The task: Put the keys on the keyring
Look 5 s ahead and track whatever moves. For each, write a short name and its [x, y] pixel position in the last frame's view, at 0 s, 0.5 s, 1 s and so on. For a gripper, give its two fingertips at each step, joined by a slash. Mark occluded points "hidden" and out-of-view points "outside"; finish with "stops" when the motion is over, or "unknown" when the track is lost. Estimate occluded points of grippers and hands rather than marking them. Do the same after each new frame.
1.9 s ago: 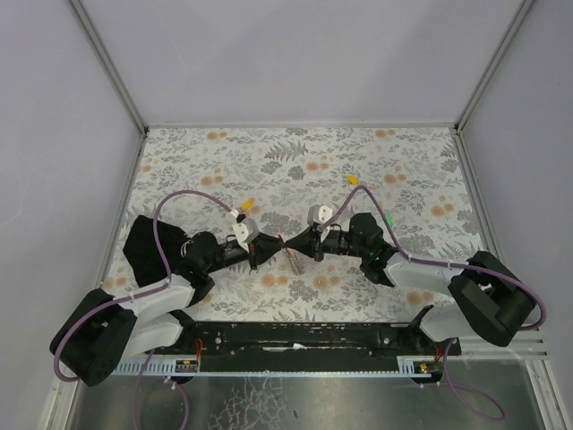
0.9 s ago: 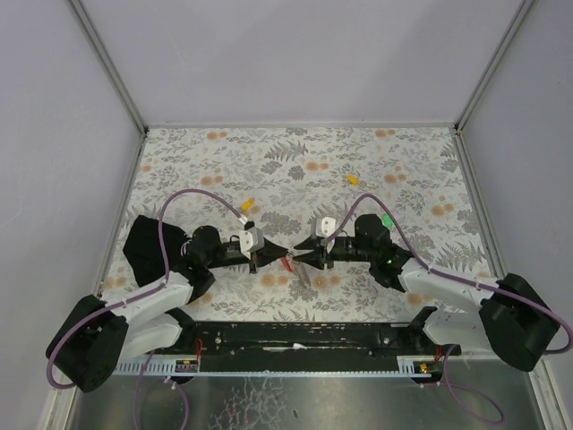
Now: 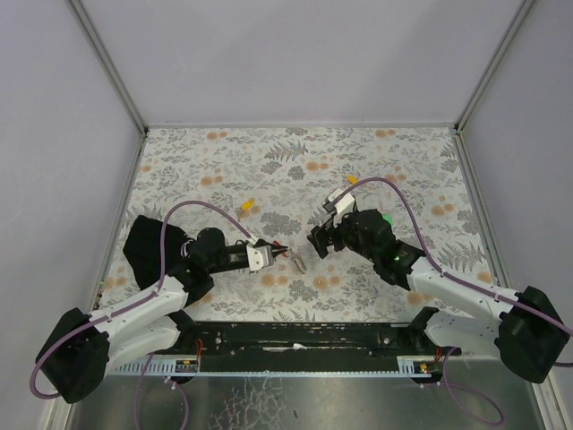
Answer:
small key with black tag: hidden hidden hidden [322, 245] [322, 245] [322, 245] [322, 245] [316, 231] [313, 234] [305, 247] [303, 249]
robot's left gripper: [289, 249]/[289, 249] [281, 238]/[281, 238] [284, 242]/[284, 242] [281, 236]/[281, 237] [281, 236]/[281, 237] [281, 236]/[281, 237] [281, 236]/[281, 237] [284, 240]/[284, 240] [287, 242]/[288, 242] [293, 247]/[293, 247] [295, 250]/[295, 250]
robot's right gripper: [308, 236]/[331, 216] [318, 247]/[335, 238] [314, 238]/[328, 231] [319, 239]/[326, 237] [320, 241]/[325, 240] [320, 240]/[323, 240] [319, 240]/[319, 240] [318, 228]/[318, 228] [315, 230]/[315, 230] [304, 245]/[304, 245] [302, 248]/[302, 248]

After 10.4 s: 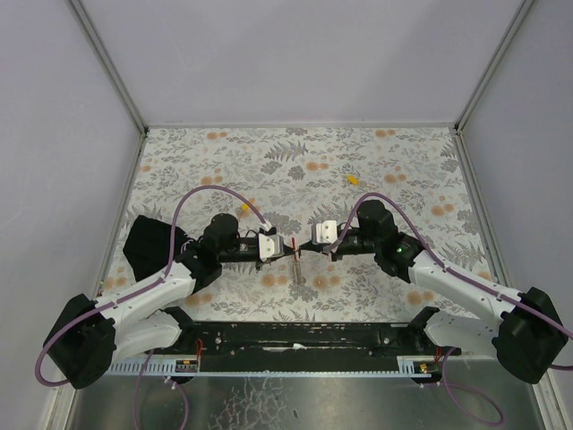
robot's left gripper: [296, 252]/[296, 252] [296, 252]/[296, 252] [296, 252]/[296, 252] [296, 252]/[296, 252] [296, 252]/[296, 252] [295, 251]/[295, 251] [294, 248]/[294, 248] [292, 246]/[292, 246] [286, 236]/[289, 242] [287, 231]/[292, 244] [296, 238]/[297, 249]

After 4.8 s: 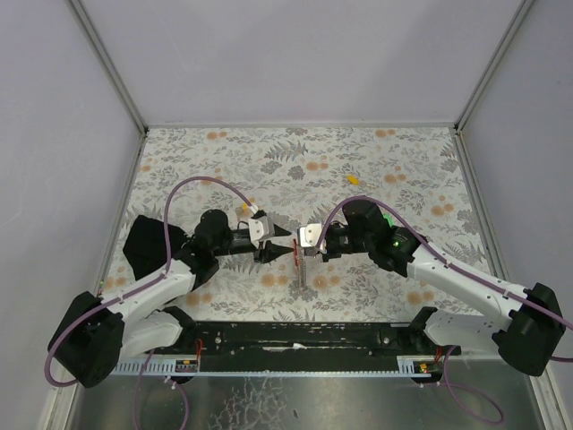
robot's left gripper: [292, 235]/[295, 248] [299, 243]/[299, 250] [300, 244]/[300, 245] [298, 241]/[298, 241] [293, 236]/[294, 236] [285, 230]/[290, 237] [292, 237]/[296, 248] [300, 241]/[301, 247] [301, 243]/[301, 243] [300, 240]/[300, 240] [297, 236]/[297, 236]

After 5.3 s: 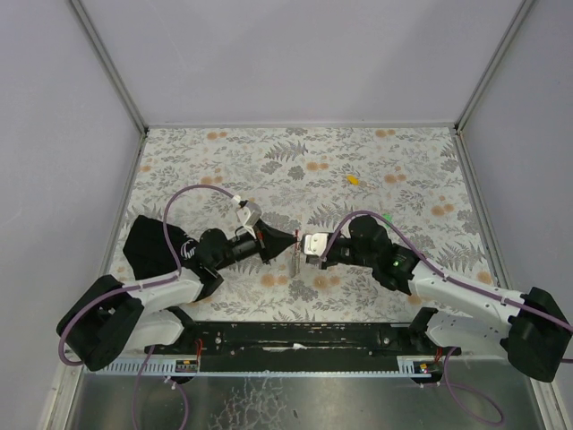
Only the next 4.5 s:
metal keyring holder with red handle: [295, 254] [301, 258] [295, 259] [302, 257] [295, 261] [298, 255] [305, 250] stops
small key with black tag: [303, 244] hidden hidden hidden [314, 238] [315, 232] [319, 227] stops
robot's left gripper: [296, 235]/[296, 235] [285, 226]/[290, 233] [279, 232]/[287, 241] [274, 230]/[284, 239] [257, 223]/[274, 232] [248, 224]/[272, 232] [235, 218]/[261, 220] [213, 209]/[241, 202] [177, 217]/[207, 215] [181, 220]/[212, 219]
robot's right gripper: [301, 245]/[301, 245] [304, 245]/[304, 245] [301, 243]/[301, 243] [309, 239]/[309, 239] [317, 236]/[317, 236] [323, 231]/[323, 231] [327, 234]/[347, 220] [354, 225]/[385, 219] [379, 224]/[412, 221] [387, 230]/[420, 227]

